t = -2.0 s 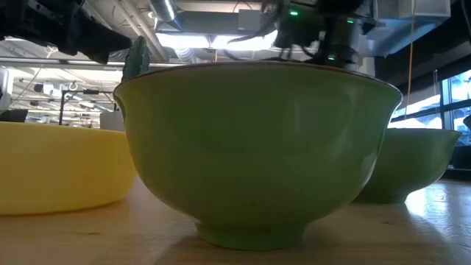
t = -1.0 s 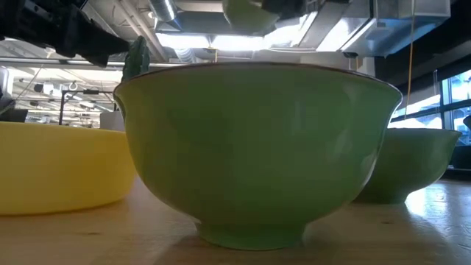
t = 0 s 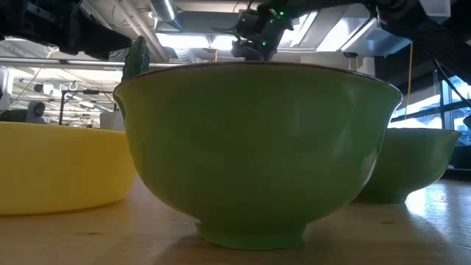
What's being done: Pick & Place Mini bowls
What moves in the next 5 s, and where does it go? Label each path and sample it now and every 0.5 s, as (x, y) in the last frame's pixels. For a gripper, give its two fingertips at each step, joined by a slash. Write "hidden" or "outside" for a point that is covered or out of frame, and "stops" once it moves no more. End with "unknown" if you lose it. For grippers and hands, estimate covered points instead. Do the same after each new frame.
robot's left gripper: (132, 43)/(132, 43) (138, 17)/(138, 17) (137, 26)/(137, 26) (137, 27)/(137, 27) (136, 35)/(136, 35) (135, 39)/(135, 39) (134, 42)/(134, 42) (136, 36)/(136, 36) (138, 20)/(138, 20) (143, 31)/(143, 30) (144, 75)/(144, 75)
robot's right gripper: (244, 91)/(244, 91) (238, 90)/(238, 90) (232, 109)/(232, 109) (229, 117)/(230, 117) (223, 109)/(225, 108) outside outside outside (289, 4)/(289, 4) (286, 10)/(285, 11) (291, 28)/(290, 29)

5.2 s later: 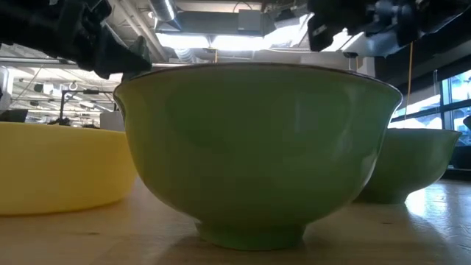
yellow bowl: (60, 168) (60, 168) (60, 168) (60, 168) (61, 167) (61, 166) (94, 141) (224, 44) hidden hidden hidden
robot's left gripper: (151, 68)/(151, 68) (144, 58)/(144, 58) (96, 70)/(95, 70) (76, 115)/(70, 109) (93, 126)/(81, 109) (86, 171)/(69, 165) (107, 160)/(107, 160) (235, 63)/(235, 62) (267, 98)/(268, 98) (267, 120)/(267, 120) (269, 120)/(270, 120)
robot's right gripper: (306, 1)/(305, 1) outside (327, 10)/(326, 10) outside outside outside outside outside outside stops

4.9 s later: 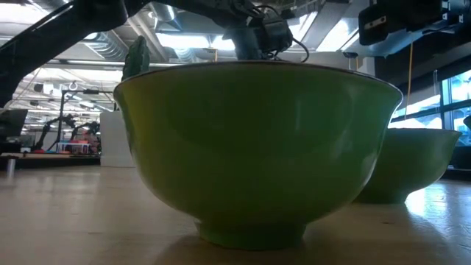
robot's left gripper: (268, 120)/(269, 120) (272, 104)/(276, 104) outside (149, 21)/(149, 21) (126, 28)/(126, 27) (124, 43)/(124, 43) (123, 67)/(123, 67) stops

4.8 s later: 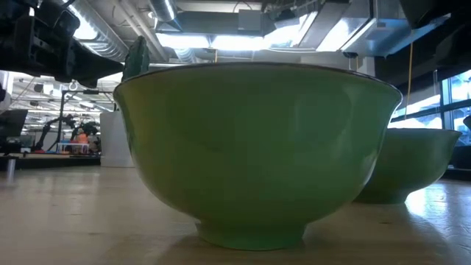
teal mini bowl: hidden hidden hidden hidden (425, 7) (358, 9) hidden hidden hidden hidden hidden
robot's right gripper: outside outside outside outside outside outside (309, 54)/(310, 54) (306, 103)/(307, 103) (312, 111)/(312, 112) (311, 113)/(312, 113) (313, 124)/(314, 124)

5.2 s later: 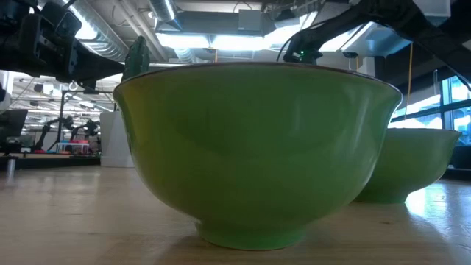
robot's right gripper: (314, 127)/(314, 127) (316, 127)/(317, 128) (315, 126)/(318, 128) (318, 116)/(320, 117) (308, 111)/(308, 111) (319, 124)/(319, 123) (314, 113)/(314, 113) (323, 119)/(323, 119) (308, 111)/(308, 111) outside outside

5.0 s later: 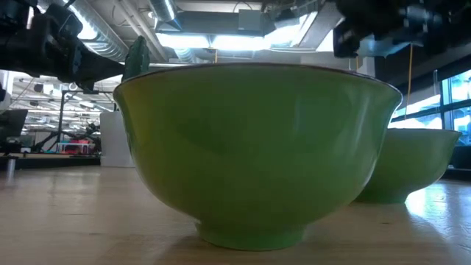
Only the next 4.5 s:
green bowl with brown rim: (256, 146) (256, 146) (256, 146) (256, 146) (256, 146) (256, 145) (257, 145) (254, 146) (250, 146) (246, 147)
robot's left gripper: (126, 70)/(126, 70) (130, 57)/(130, 57) (130, 25)/(130, 25) (176, 7)/(176, 7) (230, 47)/(228, 41) (245, 81)/(237, 52) (224, 141)/(218, 118) (224, 162)/(221, 150) (228, 161)/(231, 152) (222, 161)/(223, 154)
robot's right gripper: outside (344, 28)/(343, 29) (358, 24)/(357, 24) (360, 23)/(359, 23) (363, 13)/(362, 14) (363, 15)/(362, 16) (363, 13)/(362, 13) (363, 11)/(362, 12) (363, 9)/(362, 9) (362, 4)/(361, 4)

